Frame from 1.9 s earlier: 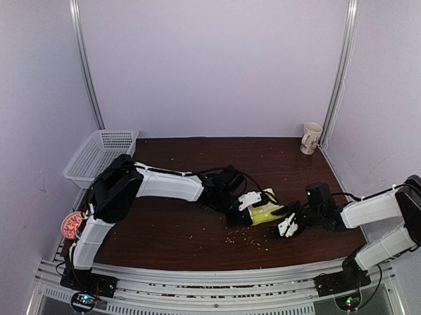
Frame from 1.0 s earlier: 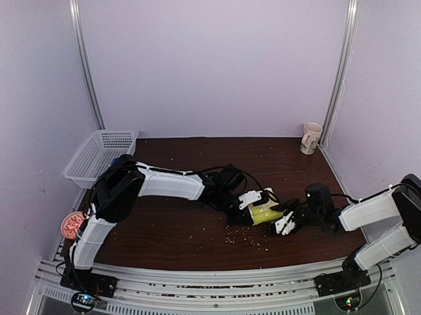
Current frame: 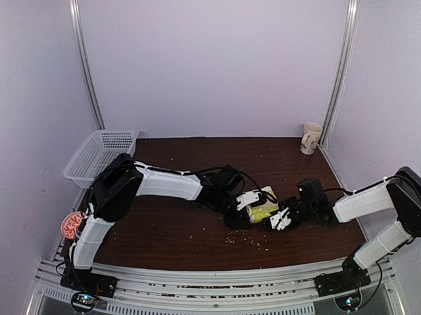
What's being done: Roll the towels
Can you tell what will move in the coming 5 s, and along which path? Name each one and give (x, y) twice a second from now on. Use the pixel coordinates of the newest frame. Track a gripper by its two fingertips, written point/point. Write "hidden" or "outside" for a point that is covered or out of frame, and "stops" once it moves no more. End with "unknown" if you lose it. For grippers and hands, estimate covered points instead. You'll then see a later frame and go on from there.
robot's left gripper: (248, 221)/(250, 228) (225, 210)/(230, 226) (228, 210)/(230, 230) (243, 204)/(242, 221) (246, 213)/(244, 228) (247, 216)/(246, 224) (249, 223)/(249, 225) (251, 225)/(251, 227) (252, 225)/(252, 226) (251, 222)/(251, 223) (251, 222)/(251, 223)
robot's right gripper: (271, 215)/(270, 214) (268, 213)/(267, 212) (262, 211)/(261, 210) (263, 218)/(263, 217) (266, 220)/(266, 220) (266, 220)/(266, 220) (271, 223)/(267, 217) (282, 212)/(280, 187) (285, 218)/(286, 190) (278, 229)/(275, 211) (270, 226)/(268, 211)

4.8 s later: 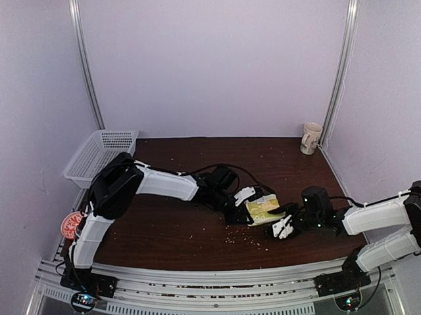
robot's left gripper: (251, 222)/(251, 223) (251, 222)/(252, 223) (245, 218)/(248, 228) (224, 207)/(230, 226) (233, 201)/(237, 222) (245, 207)/(246, 228) (249, 203)/(250, 224) (251, 208)/(250, 223) (252, 219)/(252, 220) (255, 221)/(255, 223) (260, 221)/(260, 223)
robot's right gripper: (271, 228)/(268, 212) (270, 222)/(269, 213) (269, 218)/(269, 217) (265, 215)/(265, 214) (267, 213)/(267, 212) (268, 213)/(268, 212) (269, 215)/(269, 214) (271, 216)/(271, 215) (274, 217)/(272, 214) (290, 214)/(283, 193) (295, 229)/(289, 203)

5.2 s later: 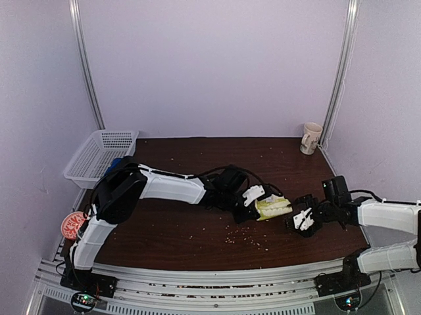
robot's left gripper: (258, 217)/(258, 218) (260, 217)/(261, 218) (260, 217)/(260, 219) (256, 215)/(260, 223) (230, 206)/(241, 222) (230, 202)/(243, 218) (250, 206)/(259, 234) (252, 206)/(262, 231) (258, 207)/(263, 232) (262, 212)/(264, 231) (264, 220)/(264, 221)
robot's right gripper: (292, 229)/(287, 206) (277, 222)/(274, 203) (277, 215)/(276, 205) (276, 210)/(275, 208) (274, 210)/(273, 207) (275, 213)/(273, 211) (277, 214)/(276, 213) (277, 216)/(276, 214) (277, 217)/(276, 215) (280, 216)/(279, 214) (283, 218)/(278, 212)

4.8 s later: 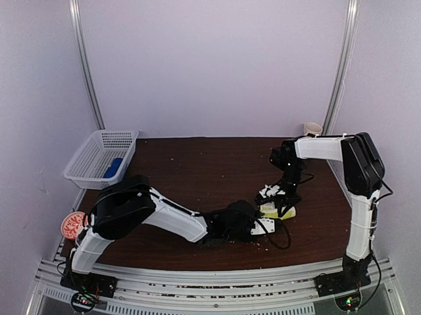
robot's left gripper: (263, 215)/(263, 226) (264, 220)/(265, 222) (270, 221)/(271, 223) (273, 221)/(274, 222) (274, 221)/(275, 223) (275, 221)/(276, 223) (276, 221)/(277, 223) (270, 218)/(280, 231) (253, 189)/(265, 197) (268, 207)/(276, 210) (270, 210)/(278, 211)
robot's right gripper: (281, 216)/(280, 214) (282, 212)/(275, 199) (289, 199)/(295, 181) (295, 206)/(305, 196) (290, 209)/(295, 205) (287, 206)/(293, 205) (287, 204)/(291, 204) (288, 204)/(291, 203) (286, 203)/(290, 202) (283, 203)/(287, 200) (282, 202)/(286, 199)

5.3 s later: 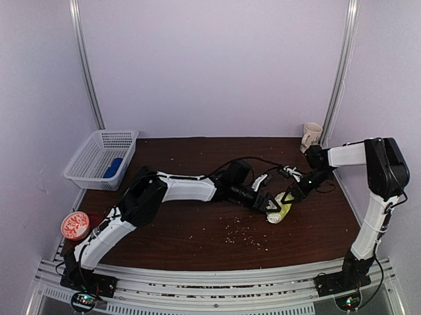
yellow-green and white towel: (280, 207) (280, 208) (281, 208) (281, 210) (282, 212) (276, 214) (219, 190) (163, 166) (112, 145) (95, 155) (101, 168)
robot's left gripper: (270, 211)/(280, 212) (269, 212)/(280, 214) (271, 213)/(281, 213) (273, 213)/(284, 213) (275, 214)/(286, 215) (277, 216)/(279, 216) (216, 195)/(219, 196) (158, 150)/(161, 151) (101, 133)/(104, 134) (91, 149)/(93, 151) (96, 169)/(98, 170)
robot's right gripper: (282, 202)/(286, 198) (282, 202)/(286, 198) (282, 202)/(285, 198) (283, 204)/(286, 200) (283, 206)/(286, 202) (285, 206)/(289, 200) (296, 189)/(306, 180) (297, 188)/(307, 180) stops

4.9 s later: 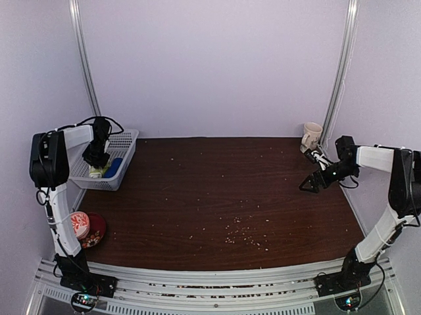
robot's left gripper: (95, 166)/(97, 167) (100, 172)/(102, 172) (99, 174)/(105, 174) (95, 170)/(107, 170) (94, 163)/(102, 163) (97, 165)/(102, 165) (96, 169)/(101, 170) (88, 166)/(100, 167) (96, 161)/(110, 164) (96, 166)/(107, 169) (95, 168)/(106, 171)
robot's right gripper: (300, 187)/(311, 180) (299, 192)/(308, 184) (299, 193)/(308, 186) stops

